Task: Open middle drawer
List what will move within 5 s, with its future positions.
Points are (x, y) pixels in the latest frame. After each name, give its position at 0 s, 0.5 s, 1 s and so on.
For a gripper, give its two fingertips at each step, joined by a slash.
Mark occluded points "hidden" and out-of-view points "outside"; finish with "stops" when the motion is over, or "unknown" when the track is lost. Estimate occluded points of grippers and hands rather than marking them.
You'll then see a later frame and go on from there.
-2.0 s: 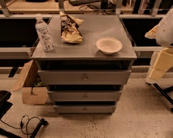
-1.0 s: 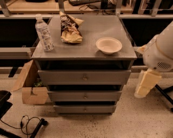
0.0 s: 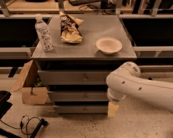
gray drawer with round knob: (85, 94) (85, 94) (85, 94) (85, 94) (85, 94) (85, 94) (85, 94) (85, 95) (85, 97) stops
robot gripper: (110, 117)/(111, 85) (108, 122)/(109, 92) (107, 121)/(108, 92) (105, 118)/(106, 91) (106, 114)/(107, 89) (107, 111)/(108, 88) (106, 108)/(108, 89) (109, 102)/(109, 93) (109, 101)/(110, 97) (108, 109)/(110, 93) (108, 112)/(110, 95)

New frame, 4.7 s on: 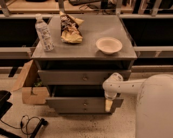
gray drawer with round knob: (85, 97) (85, 98) (85, 99) (85, 100) (85, 101) (85, 102) stops
robot gripper: (108, 111)/(109, 92) (109, 112)/(110, 97) (110, 113)/(111, 102) (111, 110)/(111, 104) (111, 111)/(111, 106) (112, 113)/(112, 108) (112, 114)/(112, 110) (112, 117)/(112, 108) (110, 124)/(112, 103) (111, 127)/(113, 105) (115, 131)/(115, 113)

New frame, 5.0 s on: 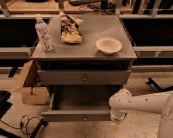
gray drawer with round knob: (85, 103) (85, 105) (85, 106) (85, 106) (85, 107) (85, 107) stops
robot gripper: (115, 131)/(115, 113) (115, 128)/(116, 115) (116, 125)/(116, 117) (116, 123)/(116, 118) (116, 123)/(116, 118) (116, 123)/(116, 118) (116, 123)/(116, 118) (117, 124)/(116, 119) (117, 125)/(117, 120) stops

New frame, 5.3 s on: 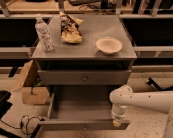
robot gripper: (117, 126)/(116, 121) (117, 126)/(116, 121) (116, 128)/(116, 120) (115, 132)/(116, 117) (115, 137)/(117, 113) (117, 137)/(118, 120) (118, 137)/(118, 124) (118, 135)/(118, 125) (118, 134)/(118, 125) (118, 133)/(118, 125) (118, 132)/(118, 125)

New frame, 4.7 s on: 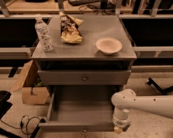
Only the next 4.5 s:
robot gripper: (118, 133)/(118, 125) (118, 132)/(118, 125) (118, 131)/(117, 124) (117, 131)/(117, 124) (117, 130)/(117, 124) (117, 130)/(117, 124) (117, 129)/(117, 124) (117, 128)/(117, 123) stops

